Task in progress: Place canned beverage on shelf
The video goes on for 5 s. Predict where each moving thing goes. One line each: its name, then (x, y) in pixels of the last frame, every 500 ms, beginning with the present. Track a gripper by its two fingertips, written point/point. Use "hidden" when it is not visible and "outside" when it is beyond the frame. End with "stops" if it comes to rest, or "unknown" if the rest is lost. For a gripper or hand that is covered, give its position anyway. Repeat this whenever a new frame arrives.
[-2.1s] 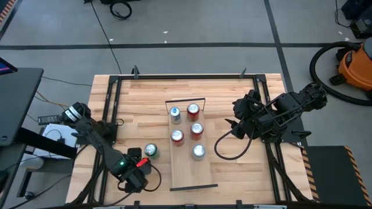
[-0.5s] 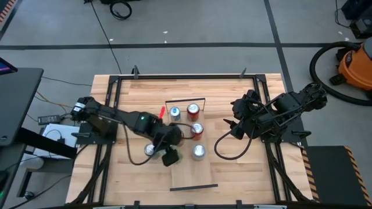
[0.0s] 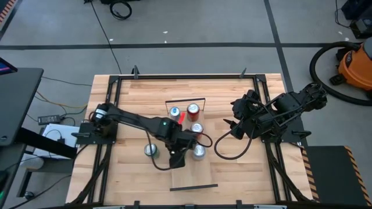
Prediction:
robot's left gripper: (178, 146)/(180, 159) (178, 147)/(179, 160) (180, 147)/(178, 160) (179, 147)/(178, 163) (174, 146)/(172, 162) (180, 145)/(178, 162) (182, 146)/(180, 162) (184, 149)/(183, 162) (183, 148)/(181, 161) (183, 146)/(181, 161) (186, 145)/(185, 161)

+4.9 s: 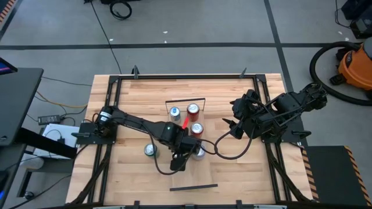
robot's left gripper: (185, 146)/(184, 161) (180, 137)/(180, 153) (171, 124)/(171, 139) (168, 125)/(168, 139) (172, 122)/(172, 136) (164, 118)/(167, 133) (175, 112)/(179, 123) (159, 134)/(161, 145) (156, 136)/(158, 151) (153, 138)/(155, 153) (152, 140)/(156, 154)

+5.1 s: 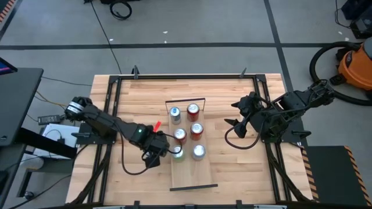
dark green can: (152, 151) (152, 152) (154, 157) (158, 165) (164, 171) (172, 174) (178, 175) stops
robot's left gripper: (153, 143)/(156, 157) (151, 146)/(154, 160) (153, 148)/(153, 160) (155, 155)/(155, 168) (164, 160)/(165, 174) (171, 164)/(170, 179) (178, 163)/(177, 178) (179, 165)/(178, 180) stops

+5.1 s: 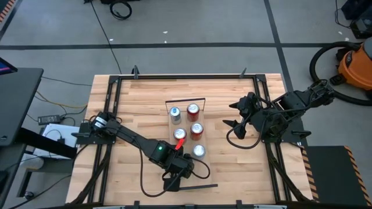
robot's left gripper: (180, 165)/(178, 181) (181, 166)/(179, 180) (182, 166)/(181, 180) (184, 167)/(182, 181) (184, 168)/(182, 182) (184, 166)/(183, 180) (184, 166)/(182, 180) (186, 163)/(184, 181) (189, 162)/(188, 180) (185, 138)/(186, 157) (175, 123)/(179, 140)
robot's right gripper: (223, 121)/(229, 106) (223, 121)/(229, 106) (223, 121)/(229, 106) (223, 121)/(229, 106) (223, 121)/(229, 106) (222, 121)/(229, 106) (222, 121)/(229, 106) (222, 120)/(229, 106) (222, 120)/(229, 106) (217, 122)/(223, 107) (200, 116)/(204, 101)

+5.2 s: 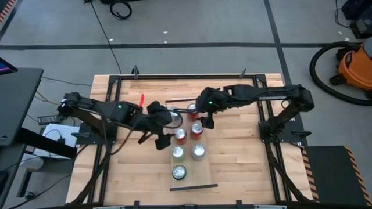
red can: (193, 112) (193, 112) (193, 113) (194, 113) (196, 113) (200, 113) (209, 118) (218, 140) (213, 162) (206, 171) (203, 171)
robot's left gripper: (171, 118)/(176, 134) (165, 105)/(171, 121) (164, 101)/(171, 117) (164, 101)/(171, 117) (164, 102)/(171, 117) (164, 102)/(170, 118) (164, 99)/(170, 115) (163, 94)/(171, 109) (172, 104)/(180, 117) (173, 107)/(180, 120) (173, 107)/(180, 120)
robot's right gripper: (197, 119)/(199, 104) (191, 117)/(192, 102) (190, 117)/(190, 103) (192, 119)/(192, 105) (194, 117)/(194, 105) (197, 115)/(198, 103) (208, 120)/(209, 108) (218, 143)/(217, 130) (217, 169)/(215, 154) (202, 175)/(204, 160) (200, 175)/(202, 160)

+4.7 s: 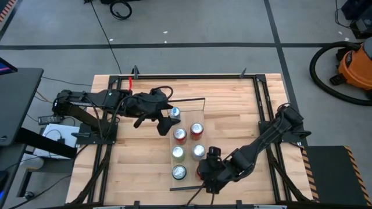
robot's left gripper: (173, 107)/(180, 120) (173, 107)/(180, 120) (173, 107)/(180, 120) (175, 106)/(181, 121) (173, 111)/(175, 125) (156, 102)/(158, 110) (149, 102)/(150, 105) (147, 106)/(147, 107) (152, 121)/(152, 122) (151, 128)/(152, 130) (151, 128)/(152, 130)
robot's right gripper: (201, 177)/(202, 162) (201, 176)/(203, 161) (201, 179)/(203, 162) (202, 175)/(204, 159) (214, 148)/(219, 132) (228, 124)/(230, 114) (242, 112)/(241, 105) (245, 113)/(245, 107) (238, 110)/(241, 108) (234, 123)/(236, 118) (235, 125)/(235, 119)

